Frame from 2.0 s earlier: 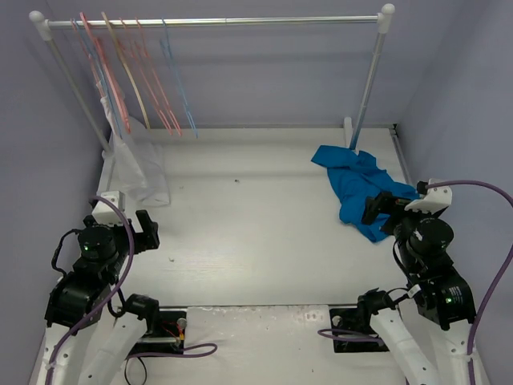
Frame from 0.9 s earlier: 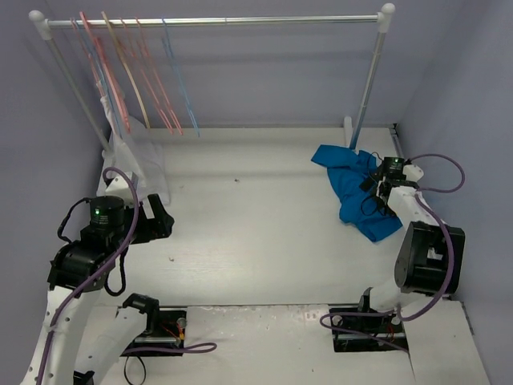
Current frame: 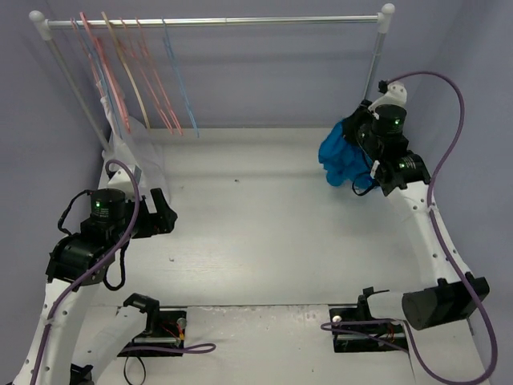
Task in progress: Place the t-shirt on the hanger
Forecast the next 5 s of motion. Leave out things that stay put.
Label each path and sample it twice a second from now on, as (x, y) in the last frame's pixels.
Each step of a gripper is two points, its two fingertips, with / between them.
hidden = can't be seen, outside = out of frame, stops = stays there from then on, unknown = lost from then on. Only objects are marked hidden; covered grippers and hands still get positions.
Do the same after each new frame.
blue t-shirt: (346, 154) (293, 194) (257, 221) (257, 221) (257, 221) (265, 213) (289, 187) (316, 193) (306, 255) stops
robot's left gripper: (150, 219)/(176, 215) (155, 215)/(181, 213) (189, 229)/(206, 227) (217, 230)/(234, 231) (205, 231)/(223, 232) (197, 235)/(215, 236) (188, 229)/(207, 229) (177, 221)/(197, 221) (181, 239)/(200, 239) (198, 264)/(215, 261) (207, 260)/(221, 258)
robot's right gripper: (345, 122)/(346, 122) (314, 157)/(329, 156) (316, 208)/(329, 209) (300, 228)/(316, 231) (309, 224)/(320, 227) (311, 229)/(318, 231) (320, 131)/(320, 131) (292, 148)/(293, 148) (240, 221)/(249, 213) (271, 217)/(283, 213) (270, 234)/(284, 230)

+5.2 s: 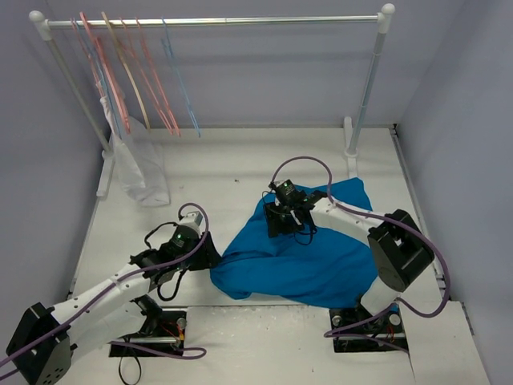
blue t-shirt: (306, 255) (305, 253) (299, 240) (279, 201) (265, 181) (265, 206) (265, 229) stops
robot's left gripper: (210, 259)/(220, 258) (215, 258)/(216, 258) (215, 221)/(216, 221) (199, 113)/(200, 113) (218, 154)/(219, 154) (224, 220)/(226, 220) (217, 193)/(236, 194) (192, 209)/(213, 208) (199, 122)/(211, 119) (196, 97)/(208, 95) (174, 93)/(185, 90)
robot's right gripper: (271, 236)/(284, 232) (276, 236)/(278, 235) (278, 202)/(278, 202) (313, 113)/(313, 113) (319, 164)/(319, 164) (314, 218)/(314, 218) (307, 180)/(327, 180) (295, 161)/(315, 157) (304, 183)/(325, 179) (307, 190)/(329, 186) (306, 192)/(328, 187)

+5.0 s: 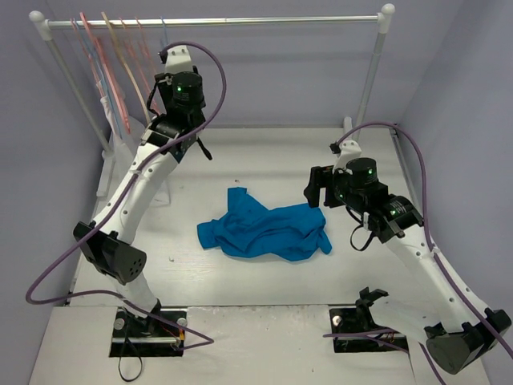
light blue wire hanger: (180, 82) (180, 82) (182, 76) (192, 68) (214, 116) (222, 200) (225, 226) (229, 233) (236, 232) (238, 227) (243, 224)
robot's left gripper: (175, 93)/(186, 90) (181, 98)/(190, 96) (185, 93)/(185, 93) (190, 83)/(190, 83) (205, 131)/(206, 131) (205, 222)/(205, 222) (205, 239)/(206, 240) (209, 247)/(210, 247) (215, 245)/(216, 245) (218, 240)/(218, 241) (221, 237)/(221, 237)
robot's right gripper: (306, 191)/(328, 187) (304, 193)/(326, 188) (304, 193)/(325, 188) (304, 193)/(325, 188) (306, 197)/(326, 192) (291, 223)/(300, 220) (295, 230)/(307, 228) (304, 228)/(304, 228) (299, 212)/(300, 212) (298, 214)/(299, 214) (292, 202)/(292, 202)

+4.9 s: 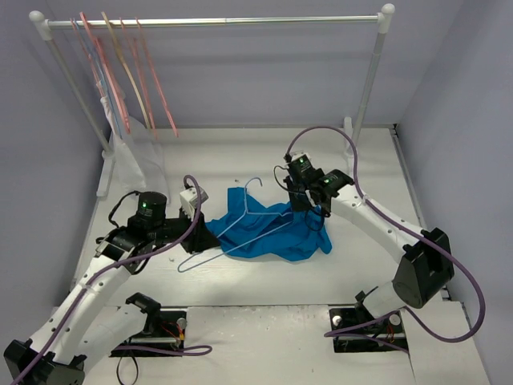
blue t-shirt: (268, 227) (272, 225) (276, 221) (280, 216) (283, 215) (288, 214) (288, 212) (290, 209) (292, 208) (296, 211) (300, 211)
light blue wire hanger: (241, 227) (251, 214) (259, 207) (270, 194) (275, 189) (279, 185) (279, 184) (281, 181) (285, 180) (294, 176) (301, 167)
robot's left gripper: (220, 241)/(221, 241) (228, 231)/(228, 232) (235, 227)/(235, 227) (245, 209)/(246, 210) (253, 200)/(253, 200) (254, 195)/(254, 195) (253, 194)/(253, 195) (254, 195)/(254, 195) (257, 190)/(257, 191) (253, 171)/(258, 180) (216, 138)/(233, 141)
robot's right gripper: (294, 207)/(295, 207) (290, 194)/(290, 194) (292, 184)/(293, 183) (292, 175)/(293, 174) (286, 170)/(287, 170) (288, 173)/(298, 159) (303, 178)/(314, 162) (306, 172)/(316, 155) (299, 171)/(301, 163) (304, 172)/(305, 171) (315, 162)/(316, 161)

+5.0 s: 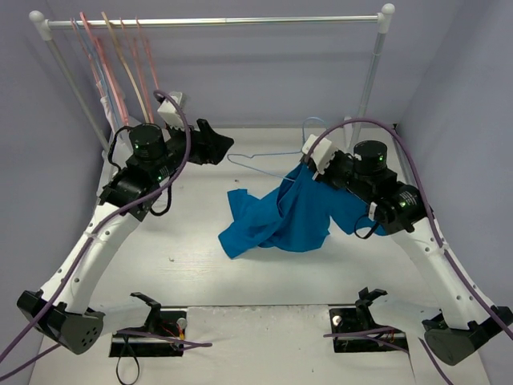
blue t-shirt: (300, 211) (298, 209) (298, 209) (298, 209) (298, 209) (297, 208) (286, 196) (290, 196) (280, 191) (278, 184) (273, 199)
light blue wire hanger: (301, 168) (303, 156) (303, 156) (304, 156) (305, 156) (305, 160) (300, 164) (296, 165) (282, 155) (279, 144) (281, 167)
robot's left gripper: (216, 138)/(233, 141) (256, 182)/(268, 183) (263, 190)/(276, 191) (264, 191)/(273, 192) (263, 200)/(265, 200) (249, 192)/(249, 192) (223, 151)/(223, 151) (218, 148)/(218, 148) (226, 143)/(226, 143) (235, 134)/(235, 134) (242, 161)/(243, 161)
robot's right gripper: (315, 162)/(316, 161) (311, 153)/(311, 152) (311, 153)/(312, 153) (313, 155)/(313, 154) (313, 155)/(314, 154) (315, 158)/(316, 157) (313, 162)/(314, 161) (310, 163)/(311, 163) (293, 152)/(294, 151) (287, 131)/(287, 130) (287, 164)/(288, 163)

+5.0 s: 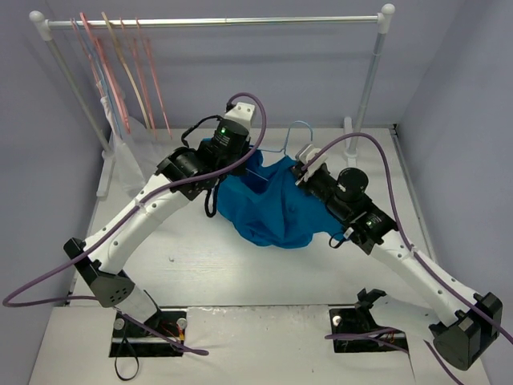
light blue wire hanger: (281, 167) (281, 171) (277, 175) (274, 176) stops
robot's left gripper: (242, 159)/(242, 159) (245, 161)/(255, 165) (221, 144)/(232, 152) (223, 158)/(228, 168) (227, 163)/(230, 171) (225, 156)/(230, 165) (220, 160)/(224, 170) (221, 156)/(225, 166) (227, 167)/(227, 168) (226, 170)/(226, 172) (226, 172)/(227, 174)
robot's right gripper: (287, 163)/(288, 162) (286, 167)/(287, 166) (282, 172)/(283, 171) (279, 173)/(280, 172) (278, 176)/(278, 175) (277, 177)/(278, 176) (276, 176)/(277, 175) (275, 178)/(276, 178) (277, 177)/(278, 176) (277, 174)/(277, 173) (274, 174)/(274, 173)

